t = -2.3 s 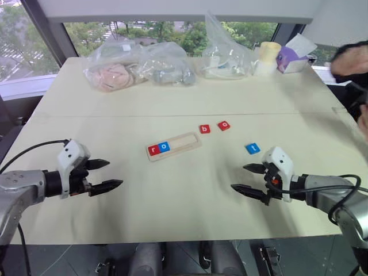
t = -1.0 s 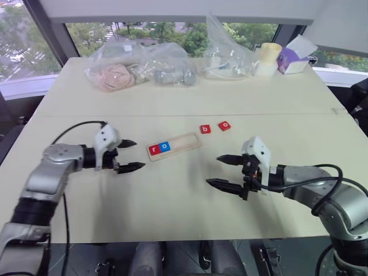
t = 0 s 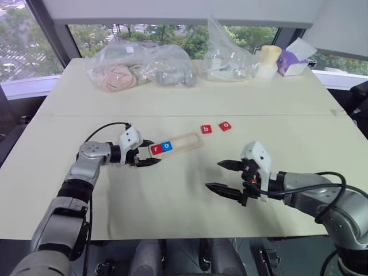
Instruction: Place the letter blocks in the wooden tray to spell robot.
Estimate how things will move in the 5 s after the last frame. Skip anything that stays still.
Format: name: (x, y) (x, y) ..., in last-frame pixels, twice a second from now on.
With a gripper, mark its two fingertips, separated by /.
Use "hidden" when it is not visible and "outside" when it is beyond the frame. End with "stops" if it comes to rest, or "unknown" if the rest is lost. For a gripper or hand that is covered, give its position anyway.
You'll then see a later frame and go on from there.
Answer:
wooden tray: (176, 146) (183, 167) (179, 170) stops
red letter r block: (156, 150) (162, 165) (159, 168) stops
blue letter o block: (167, 146) (174, 165) (170, 167) stops
red letter b block: (206, 129) (206, 129) (201, 128) (200, 128) (198, 127) (213, 135) (237, 158) (236, 171) (234, 171) (233, 171) (202, 161)
red letter o block: (225, 126) (225, 126) (219, 125) hidden hidden (217, 124) stops
blue letter t block: hidden (254, 149) (248, 146) hidden hidden (246, 145) (246, 145) (247, 144) (245, 144) (245, 145) hidden
left gripper: (155, 143)/(162, 160) (163, 157)/(164, 178) (156, 160)/(156, 181) (135, 137)/(145, 157) (123, 121)/(139, 139) (135, 130)/(149, 150) (153, 140)/(161, 164) (149, 140)/(159, 163) (145, 152)/(150, 178) (141, 160)/(147, 186) (137, 162)/(144, 188)
right gripper: (217, 163)/(205, 185) (235, 164)/(222, 182) (237, 148)/(222, 166) (217, 130)/(202, 145) (201, 121)/(189, 131) (216, 131)/(208, 138) (240, 153)/(229, 159) (244, 151)/(225, 161) (244, 166)/(238, 189) (237, 166)/(234, 181) (204, 154)/(204, 167)

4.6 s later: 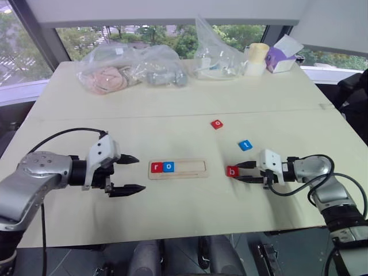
wooden tray: (178, 169) (179, 169) (178, 169) (177, 171) (177, 176) stops
red letter b block: (232, 171) (195, 158) (182, 168) (179, 167) (179, 171) (178, 173) stops
red letter o block: (217, 124) (219, 124) (217, 124) (217, 124) (217, 124) (217, 124) (217, 124) (217, 124) (215, 124) (217, 131) (235, 163)
left gripper: (140, 161)/(146, 187) (137, 162)/(144, 188) (137, 166)/(145, 191) (136, 164)/(145, 189) (137, 164)/(146, 189) (139, 164)/(148, 188) (141, 156)/(152, 179) (144, 143)/(156, 167) (146, 137)/(158, 160) (148, 136)/(160, 159) (153, 137)/(164, 160)
right gripper: (235, 165)/(233, 177) (197, 152)/(197, 165) (184, 161)/(185, 174) (181, 156)/(181, 173) (181, 131)/(177, 155) (182, 140)/(177, 164) (208, 118)/(195, 135) (229, 109)/(210, 122) (225, 117)/(210, 127) (222, 125)/(213, 133) (239, 156)/(230, 166)

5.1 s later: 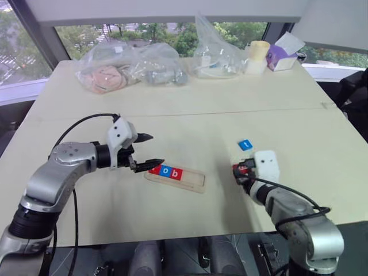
red letter o block: (239, 170) (238, 173) (236, 173) (232, 170) (202, 176) (191, 177) stops
left gripper: (154, 137)/(165, 160) (152, 145)/(160, 169) (152, 153)/(155, 181) (151, 158)/(153, 186) (146, 159)/(149, 186) (147, 160)/(151, 188) (149, 159)/(153, 186) (149, 159)/(154, 185) (149, 158)/(155, 184) (156, 146)/(163, 173) (159, 140)/(166, 165)
right gripper: (243, 163)/(234, 172) (250, 150)/(232, 166) (246, 156)/(236, 177) (237, 164)/(233, 178) (207, 170)/(203, 183) (195, 171)/(192, 184) (193, 166)/(187, 183) (195, 153)/(185, 178) (193, 145)/(181, 170) (237, 142)/(222, 152) (244, 142)/(233, 147)

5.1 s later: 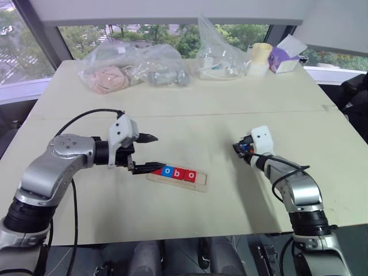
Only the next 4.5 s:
blue letter t block: (244, 147) (235, 156) (236, 177) (234, 179) (236, 179) (227, 169) (213, 171) (205, 177) (202, 179) (201, 181)
left gripper: (159, 139)/(166, 164) (158, 143)/(166, 168) (162, 147)/(167, 172) (160, 151)/(164, 178) (156, 158)/(158, 187) (152, 160)/(156, 189) (151, 164)/(154, 192) (150, 165)/(154, 193) (150, 164)/(155, 192) (151, 162)/(157, 189)
right gripper: (243, 141)/(233, 146) (235, 149)/(222, 155) (237, 171)/(225, 174) (262, 158)/(248, 177) (237, 171)/(232, 194) (230, 164)/(227, 176) (216, 165)/(211, 178) (207, 170)/(202, 184) (206, 161)/(199, 183) (209, 151)/(200, 172)

